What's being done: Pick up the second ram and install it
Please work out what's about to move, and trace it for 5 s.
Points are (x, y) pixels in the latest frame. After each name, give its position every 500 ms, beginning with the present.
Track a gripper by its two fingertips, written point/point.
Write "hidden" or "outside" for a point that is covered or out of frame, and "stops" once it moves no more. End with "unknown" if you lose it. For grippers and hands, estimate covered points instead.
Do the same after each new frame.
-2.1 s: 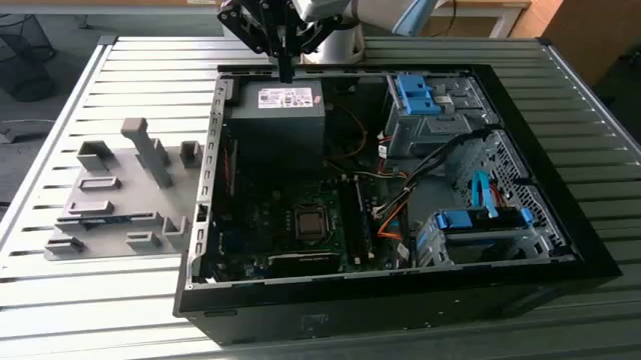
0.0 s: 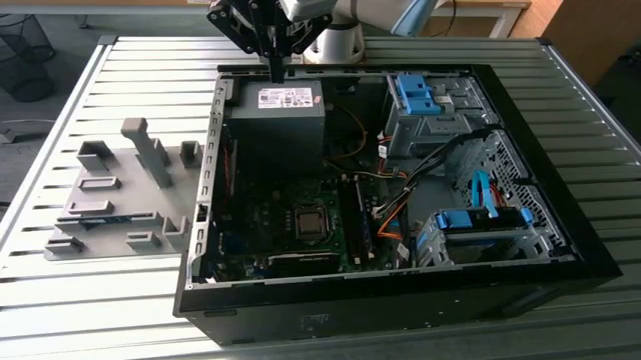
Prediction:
gripper: (279, 84)/(279, 84) (275, 84)/(275, 84) (272, 84)/(272, 84) (255, 85)/(255, 85) (254, 85)/(254, 85) (253, 85)/(252, 85) (251, 85)/(251, 85) stops

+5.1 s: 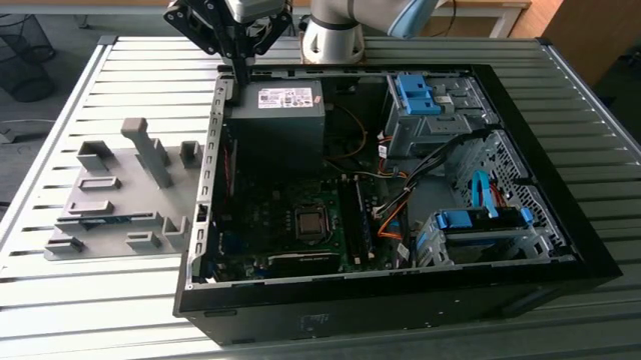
gripper: (246, 85)/(245, 85) (243, 85)/(243, 85) (241, 85)/(240, 85) (238, 85)/(238, 85) (230, 85)/(229, 85) (228, 85)/(227, 85) (224, 85)/(224, 85) (220, 85)/(220, 85) (213, 85)/(212, 85) (201, 85)/(201, 85) (192, 86)/(191, 86)

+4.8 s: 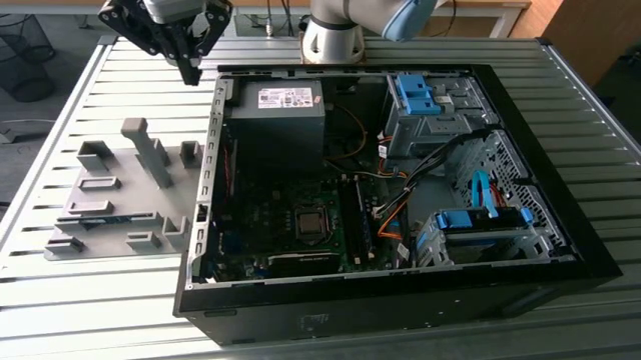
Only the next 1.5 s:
gripper: (195, 86)/(195, 86) (189, 86)/(188, 86) (179, 93)/(179, 93) (158, 97)/(157, 97)

